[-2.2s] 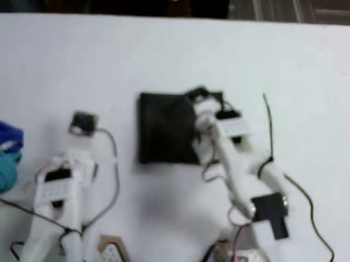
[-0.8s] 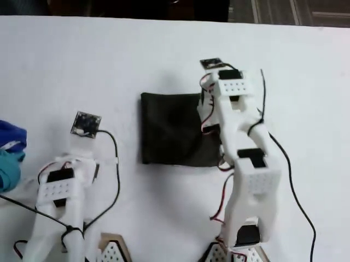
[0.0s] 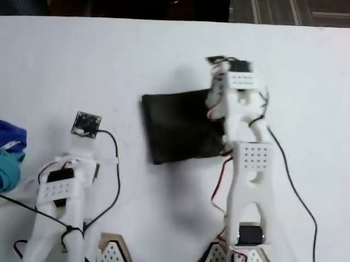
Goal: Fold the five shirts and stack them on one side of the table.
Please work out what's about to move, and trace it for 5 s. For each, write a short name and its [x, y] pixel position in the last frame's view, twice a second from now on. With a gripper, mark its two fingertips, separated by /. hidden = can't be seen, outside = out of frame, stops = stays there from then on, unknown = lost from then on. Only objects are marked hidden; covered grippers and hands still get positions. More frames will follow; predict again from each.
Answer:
dark green folded shirt: [188, 125] [252, 107] [278, 91] [283, 92] [288, 92] stops
left gripper: [90, 165]/[85, 165] [90, 165]/[85, 165] [90, 165]/[85, 165] [90, 165]/[85, 165] [90, 165]/[85, 165] [90, 165]/[85, 165] [90, 165]/[85, 165] [90, 165]/[85, 165] [90, 165]/[85, 165] [79, 161]/[72, 161] [30, 141]/[16, 147]
right gripper: [215, 104]/[220, 103] [283, 92]/[287, 94] [305, 87]/[309, 88] [311, 87]/[316, 89] [316, 87]/[323, 90] [318, 79]/[328, 82] [296, 66]/[306, 67] [255, 107]/[264, 106] [229, 150]/[238, 148] [223, 168]/[230, 166] [223, 168]/[230, 166]

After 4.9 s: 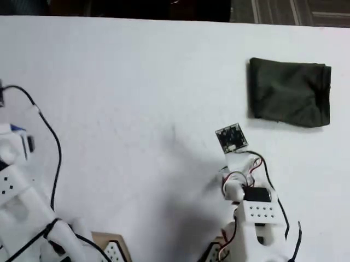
blue shirt with white print: [11, 137] [11, 137] [13, 136] [9, 130] [56, 136] [102, 141] [121, 144] stops
teal shirt: hidden [9, 170] [9, 170] [8, 163] [12, 161] [15, 159] stops
left gripper: [32, 143]/[19, 147] [24, 134]/[3, 147] [15, 138]/[3, 143] [9, 116]/[4, 119] [70, 110]/[58, 108] [131, 104]/[112, 97] [130, 104]/[108, 98] [58, 149]/[34, 148] [54, 171]/[32, 164] [49, 162]/[34, 158] [45, 153]/[36, 152]
right gripper: [223, 168]/[230, 166] [223, 168]/[230, 166] [221, 168]/[229, 166] [223, 168]/[230, 165] [223, 168]/[230, 165] [223, 168]/[230, 165] [223, 168]/[230, 165] [223, 168]/[230, 165] [211, 144]/[219, 140] [201, 142]/[210, 138] [191, 140]/[202, 135]

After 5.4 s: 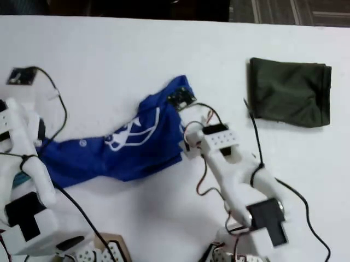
blue shirt with white print: [119, 141] [111, 136] [110, 135] [109, 135] [108, 131] [126, 126] [154, 123] [166, 126] [172, 127] [175, 128] [176, 128]
left gripper: [42, 146]/[38, 147] [34, 125]/[30, 127] [32, 121]/[28, 123] [33, 121]/[29, 123] [39, 122]/[34, 124] [62, 129]/[58, 130] [77, 147]/[73, 147] [94, 167]/[89, 165] [107, 179]/[101, 175] [119, 190]/[111, 184] [118, 190]/[107, 183]
right gripper: [183, 139]/[195, 133] [176, 126]/[189, 119] [153, 156]/[163, 147] [150, 150]/[155, 145] [175, 113]/[179, 110] [199, 96]/[202, 93] [220, 103]/[224, 100] [236, 112]/[240, 109] [240, 114]/[243, 110] stops

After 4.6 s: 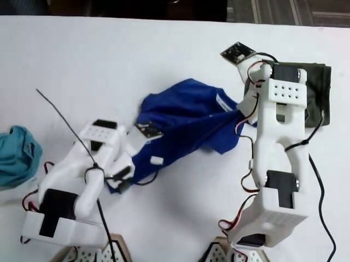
blue shirt with white print: [176, 128] [176, 127] [177, 127] [180, 127] [182, 128] [182, 128] [184, 129] [188, 127] [187, 131] [185, 135] [183, 140]
left gripper: [121, 192]/[113, 186] [116, 189]/[108, 183] [114, 179]/[110, 175] [115, 173]/[111, 170] [117, 172]/[112, 168] [118, 170]/[113, 167] [118, 167]/[114, 164] [119, 160]/[114, 157] stops
right gripper: [241, 114]/[244, 110] [241, 114]/[244, 110] [246, 114]/[249, 111] [249, 123]/[255, 119] [248, 132]/[260, 128] [249, 126]/[261, 125] [256, 127]/[262, 127] [271, 117]/[276, 117] [261, 124]/[268, 122] [245, 134]/[254, 131] [229, 145]/[241, 141]

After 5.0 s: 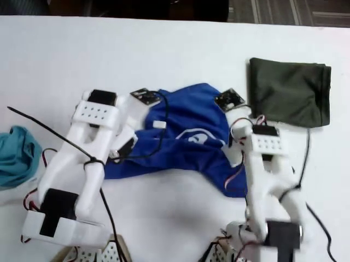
blue shirt with white print: [183, 140] [185, 136] [186, 131] [188, 128] [188, 128] [188, 128] [188, 128] [188, 127] [188, 128] [188, 130] [188, 131]
right gripper: [229, 145]/[241, 141] [233, 131]/[245, 127] [238, 117]/[250, 113] [245, 111]/[256, 108] [256, 127]/[268, 126] [258, 129]/[270, 128] [257, 129]/[265, 129] [258, 128]/[263, 128] [259, 127]/[264, 127] [257, 138]/[265, 138] [255, 149]/[266, 148]

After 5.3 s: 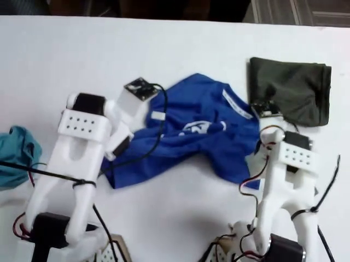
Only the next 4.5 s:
blue shirt with white print: [188, 133] [188, 133] [188, 133] [188, 132] [187, 127] [182, 112] [178, 98] [190, 121] [195, 145] [191, 165]
left gripper: [113, 160]/[109, 157] [113, 160]/[109, 157] [113, 160]/[109, 157] [113, 160]/[109, 157] [110, 156]/[105, 153] [96, 122]/[90, 119] [81, 87]/[75, 85] [53, 99]/[44, 93] [32, 116]/[20, 107] [26, 131]/[12, 121]
right gripper: [253, 156]/[266, 155] [246, 161]/[258, 159] [240, 164]/[251, 161] [248, 155]/[252, 155] [272, 136]/[277, 136] [287, 104]/[292, 104] [301, 72]/[307, 71] [326, 73]/[333, 73] [342, 88]/[348, 89] [345, 115]/[349, 117]

